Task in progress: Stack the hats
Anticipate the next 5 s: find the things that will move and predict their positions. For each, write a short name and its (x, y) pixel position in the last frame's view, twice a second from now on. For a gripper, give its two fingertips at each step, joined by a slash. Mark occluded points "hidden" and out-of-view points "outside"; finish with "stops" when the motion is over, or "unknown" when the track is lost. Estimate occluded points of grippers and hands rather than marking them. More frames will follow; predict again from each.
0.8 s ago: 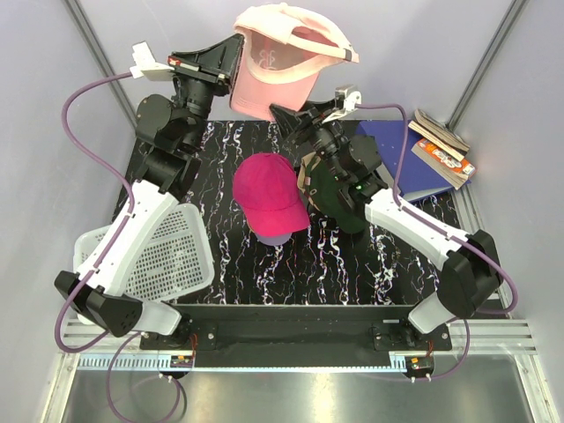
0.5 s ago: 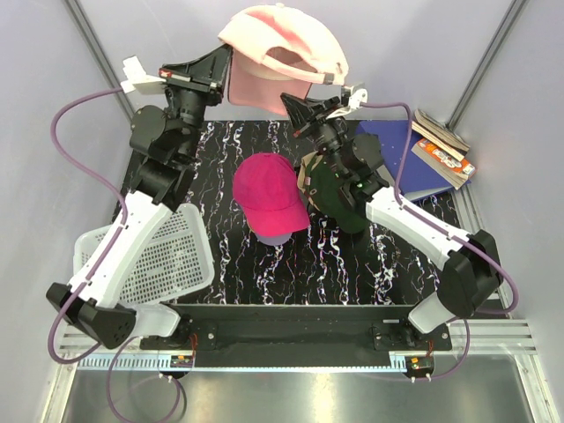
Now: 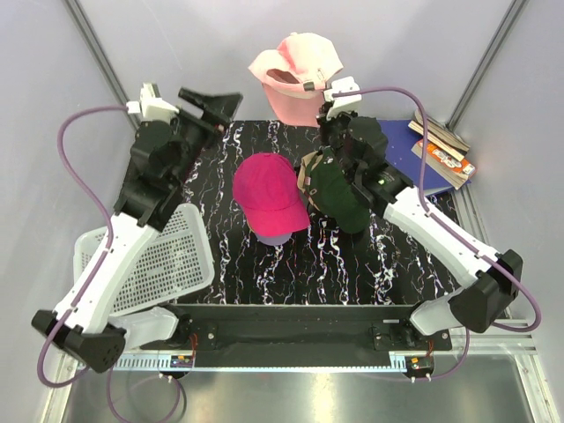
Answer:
light pink baseball cap: (297, 76) (301, 96) (296, 108) (289, 113) (284, 109) (280, 102) (266, 92) (268, 100) (279, 111) (290, 122) (280, 143)
robot's left gripper: (227, 112)/(238, 93) (254, 125)/(263, 105) (284, 113)/(290, 90) (287, 96)/(287, 95) (272, 63)/(272, 63) (272, 41)/(272, 40) (266, 23)/(265, 22) (267, 29)/(266, 29) (255, 74)/(255, 74) (258, 113)/(265, 107) (213, 141)/(230, 125)
robot's right gripper: (324, 108)/(324, 108) (333, 120)/(333, 120) (326, 129)/(326, 129) (321, 141)/(321, 141) (300, 149)/(329, 134) (290, 142)/(320, 129) (279, 144)/(304, 128) (286, 125)/(296, 117) (308, 130)/(308, 130) (319, 125)/(319, 125) (300, 140)/(300, 140)

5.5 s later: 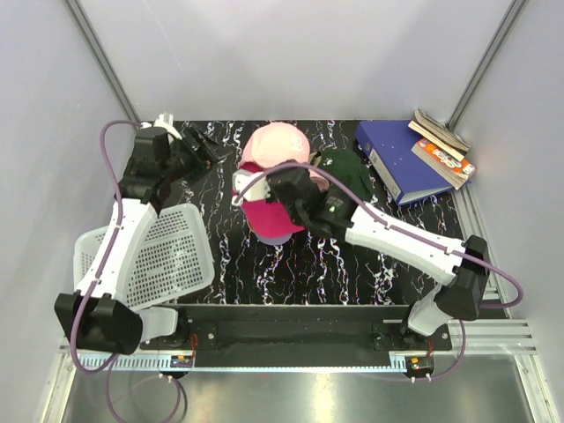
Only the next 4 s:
light pink baseball cap: (280, 158) (274, 172) (267, 188) (265, 198) (266, 203) (267, 207) (267, 209) stops
robot's left gripper: (211, 166)/(229, 150) (207, 178)/(225, 162) (209, 185)/(227, 169) (222, 202)/(234, 186) (237, 195)/(237, 195) (237, 194)/(238, 194) (234, 195)/(238, 191) (201, 199)/(222, 181) (166, 186)/(192, 169)
robot's right gripper: (291, 161)/(291, 161) (283, 182)/(283, 182) (279, 210)/(278, 207) (277, 217)/(276, 213) (268, 230)/(265, 225) (264, 243)/(259, 229) (272, 251)/(276, 217) (309, 197)/(338, 174) (418, 154)/(447, 167)

